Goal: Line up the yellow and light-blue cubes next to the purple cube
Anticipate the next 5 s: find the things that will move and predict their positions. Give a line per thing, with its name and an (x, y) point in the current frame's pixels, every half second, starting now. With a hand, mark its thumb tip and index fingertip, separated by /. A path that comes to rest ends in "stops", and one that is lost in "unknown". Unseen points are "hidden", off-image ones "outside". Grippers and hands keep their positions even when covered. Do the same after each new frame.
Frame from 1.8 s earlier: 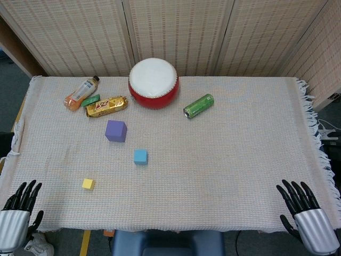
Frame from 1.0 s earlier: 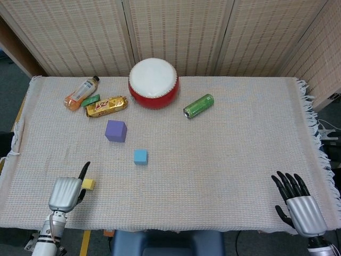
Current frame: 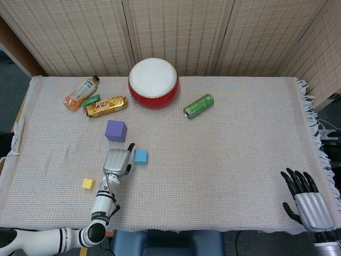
light-blue cube: (141, 157) (141, 158) (138, 156) (126, 152) (118, 150) (114, 149) stops
left robot hand: (130, 165)/(134, 143) (135, 165)/(138, 147) (134, 162)/(136, 146) (121, 159)/(124, 143) (113, 156)/(115, 141) (110, 155)/(112, 140) (109, 155)/(111, 139) (109, 155)/(112, 139) (110, 158)/(113, 141) (109, 164)/(113, 149) (106, 171)/(110, 158)
right robot hand: (284, 203)/(281, 172) (284, 204)/(281, 173) (284, 204)/(281, 173) (283, 204)/(280, 173) (283, 206)/(280, 175) (283, 207)/(279, 176) (283, 207)/(279, 176) (283, 207)/(279, 177) (282, 209)/(278, 178) stops

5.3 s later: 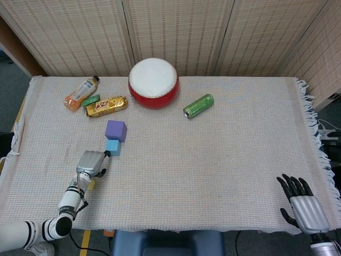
yellow cube: (88, 185) (88, 185) (88, 185) (88, 185) (88, 185) hidden hidden (90, 184) (93, 183) (100, 169) (107, 161)
left robot hand: (105, 170)/(109, 155) (104, 167)/(109, 154) (108, 170)/(113, 154) (109, 171)/(115, 153) (110, 171)/(116, 152) (108, 179)/(114, 159) (96, 189)/(103, 170) (87, 191)/(92, 175) (90, 188)/(94, 176) (98, 174)/(101, 163) (104, 165)/(107, 154)

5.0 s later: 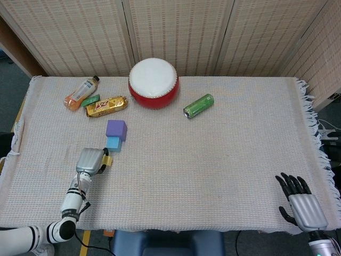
left robot hand: (104, 165)/(107, 154) (108, 164)/(110, 153) (110, 164)/(112, 153) (109, 164)/(112, 150) (110, 166)/(113, 153) (110, 172)/(114, 159) (110, 178)/(114, 164) (110, 179)/(114, 164) (109, 179)/(113, 164) (105, 178)/(110, 163) (105, 177)/(111, 161)

